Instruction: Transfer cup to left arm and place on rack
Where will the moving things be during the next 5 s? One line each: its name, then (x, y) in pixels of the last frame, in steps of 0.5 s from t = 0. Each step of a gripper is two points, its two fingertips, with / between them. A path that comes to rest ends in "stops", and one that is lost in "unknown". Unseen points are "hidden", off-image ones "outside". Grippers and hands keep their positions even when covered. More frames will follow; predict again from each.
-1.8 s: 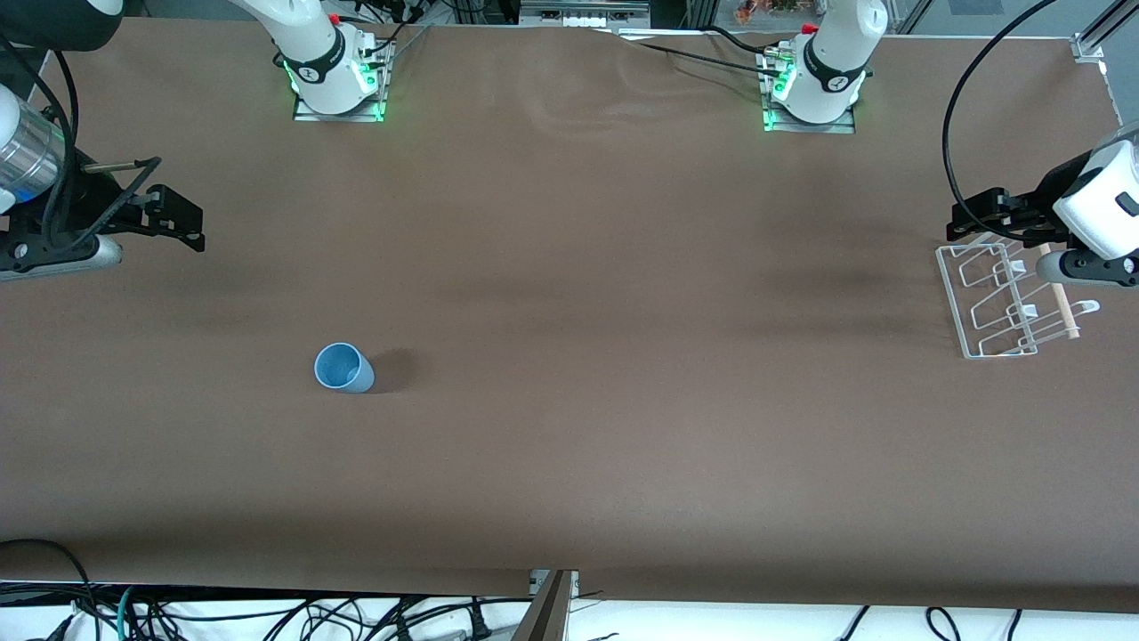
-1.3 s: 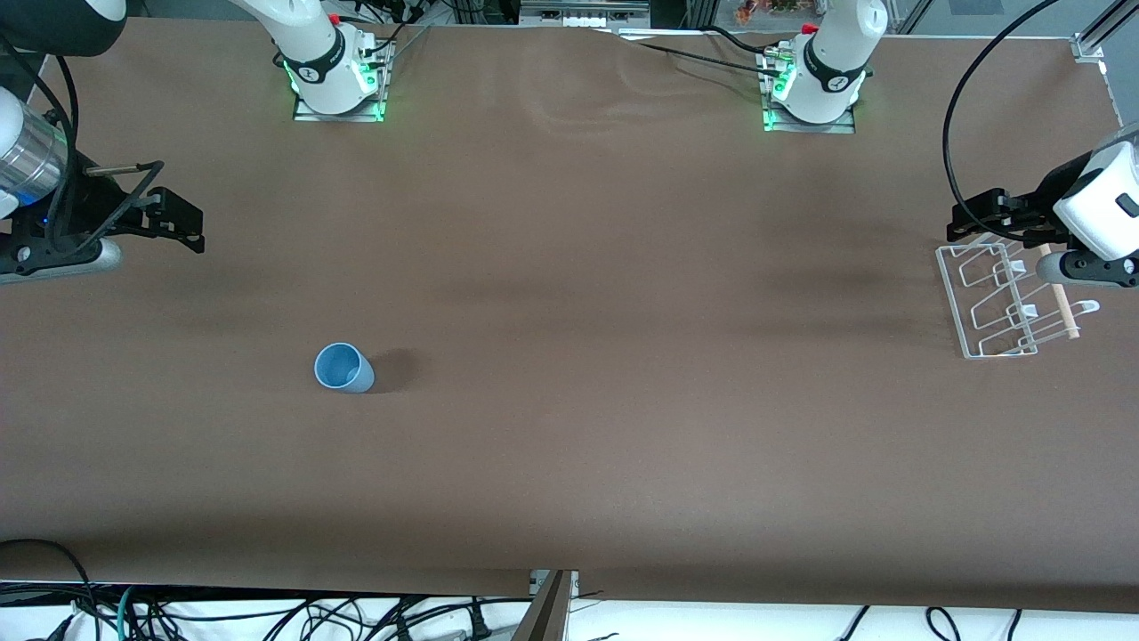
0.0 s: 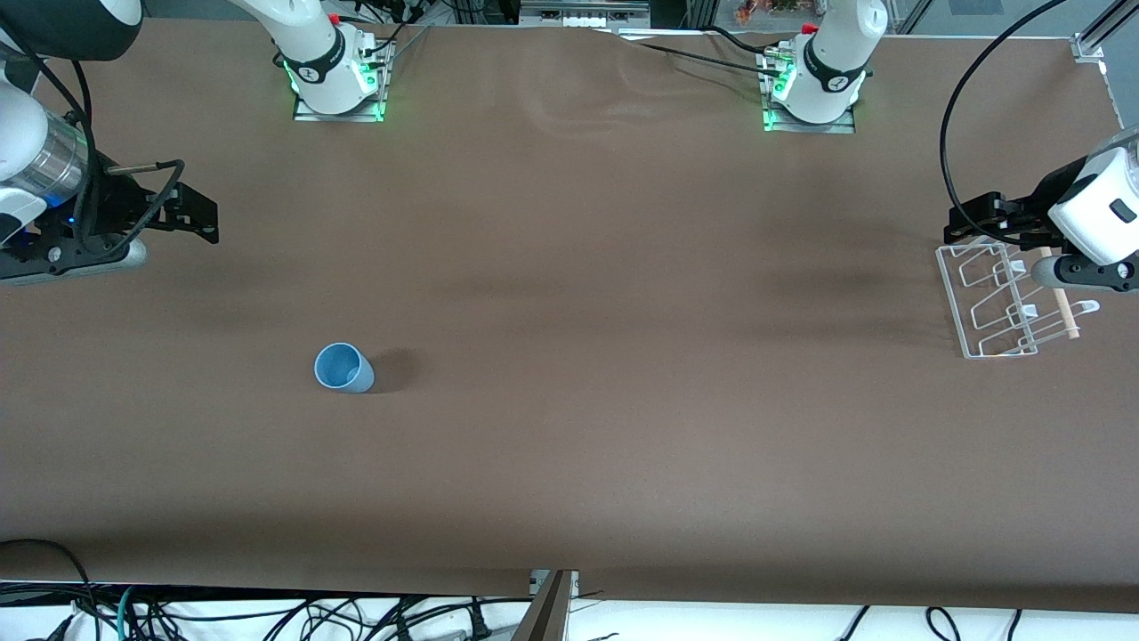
blue cup: (344, 369) (344, 369) (344, 369) (344, 369) (344, 369) (344, 369) (344, 369) (346, 369) (349, 370) (355, 369) (419, 352)
robot's left gripper: (947, 235)/(1017, 241) (947, 235)/(1016, 241) (947, 235)/(1016, 241) (946, 235)/(1015, 241) (946, 235)/(1015, 241) (946, 235)/(1015, 241) (946, 236)/(1015, 242) (947, 238)/(1016, 245) (941, 247)/(1009, 253) (931, 251)/(998, 263) (873, 256)/(920, 301)
robot's right gripper: (139, 248)/(213, 237) (139, 250)/(213, 238) (141, 251)/(214, 239) (141, 254)/(214, 238) (150, 254)/(221, 237) (153, 257)/(224, 239) (245, 358)/(302, 344) (277, 383)/(328, 371) (309, 377)/(344, 370) (335, 374)/(338, 373) (388, 354)/(390, 354)

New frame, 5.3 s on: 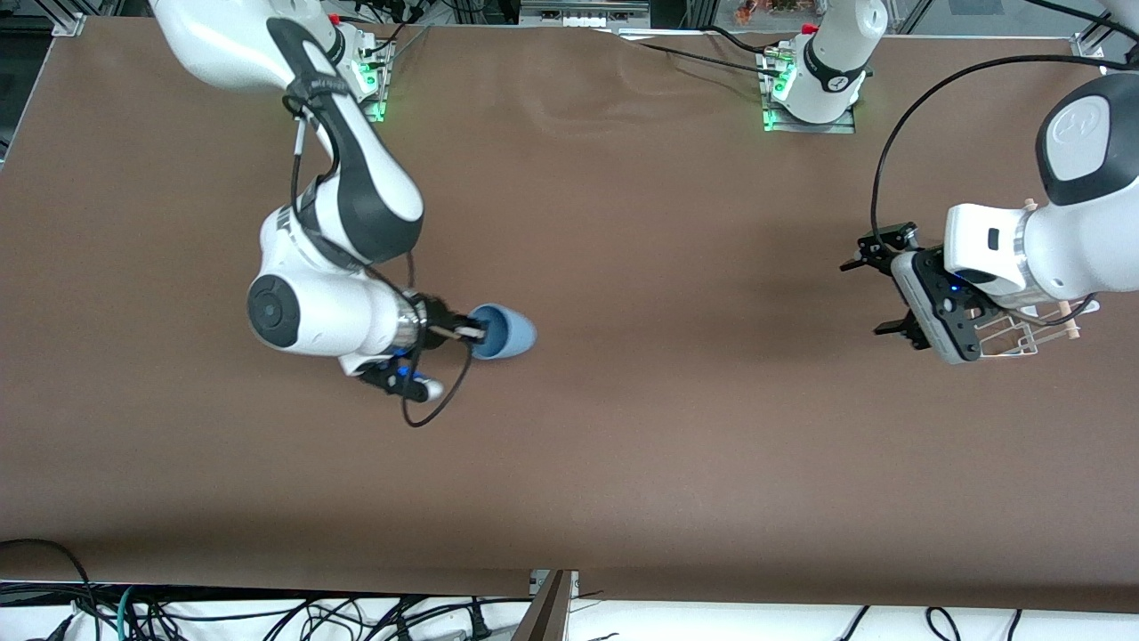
blue cup: (500, 333) (610, 307) (636, 305) (641, 304) (640, 304) (636, 304) (630, 303) (662, 312) (770, 335) (935, 346) (1044, 333)
robot's left gripper: (844, 268)/(874, 326) (789, 282)/(802, 346) (701, 265)/(712, 326) (675, 261)/(689, 320) (641, 274)/(661, 332) (630, 294)/(648, 341) (623, 297)/(638, 337) (632, 299)/(648, 340) (764, 323)/(781, 365) (942, 326)/(961, 366) (1075, 307)/(1090, 349)
robot's right gripper: (484, 325)/(486, 325) (593, 291)/(595, 293) (627, 285)/(629, 287) (627, 286)/(628, 288) (626, 286)/(628, 288) (626, 286)/(628, 288) (621, 283)/(630, 297) (550, 292)/(571, 342) (378, 304)/(402, 345) (252, 279)/(306, 290) (198, 254)/(264, 252)

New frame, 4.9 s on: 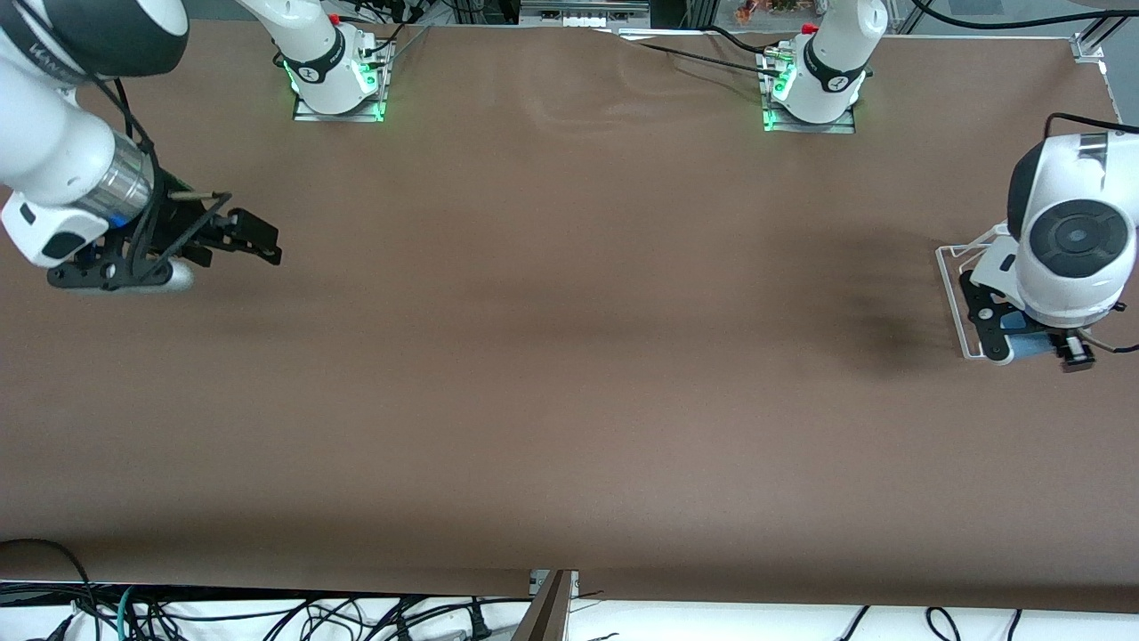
blue cup: (1029, 333) (1095, 331) (1093, 319) (1088, 314) (1075, 316) (1064, 320) hidden hidden hidden (1014, 317) (1014, 317)
robot's left gripper: (1046, 310)/(1064, 351) (1103, 315)/(1108, 358) (1115, 305)/(1111, 347) (1114, 299)/(1110, 340) (1095, 303)/(1092, 343) (1085, 307)/(1083, 348) (1092, 306)/(1094, 360) (1091, 301)/(1103, 355) (1064, 302)/(1107, 351) (1017, 307)/(1082, 344) (973, 301)/(1044, 316)
robot's right gripper: (210, 260)/(274, 259) (163, 256)/(231, 257) (151, 261)/(221, 263) (151, 268)/(221, 269) (179, 267)/(250, 264) (183, 271)/(254, 268) (187, 271)/(257, 268) (189, 271)/(259, 267) (193, 270)/(263, 266) (200, 270)/(271, 265) (202, 269)/(273, 264)

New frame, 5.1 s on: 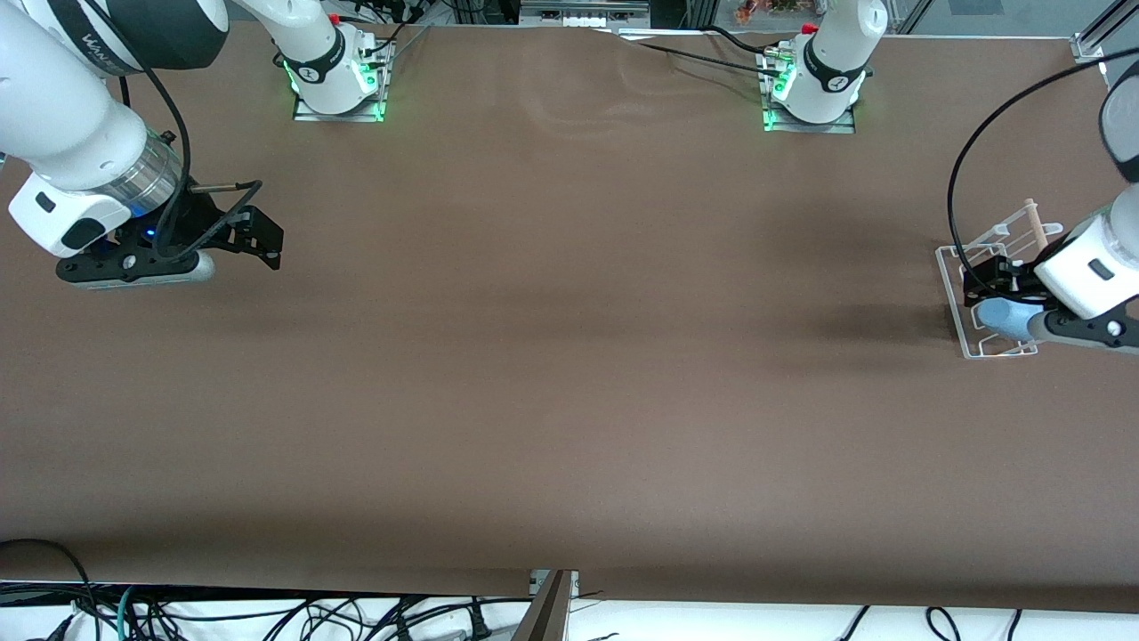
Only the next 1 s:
robot's left gripper: (968, 300)/(1040, 311) (963, 273)/(1033, 281) (955, 265)/(1022, 267)

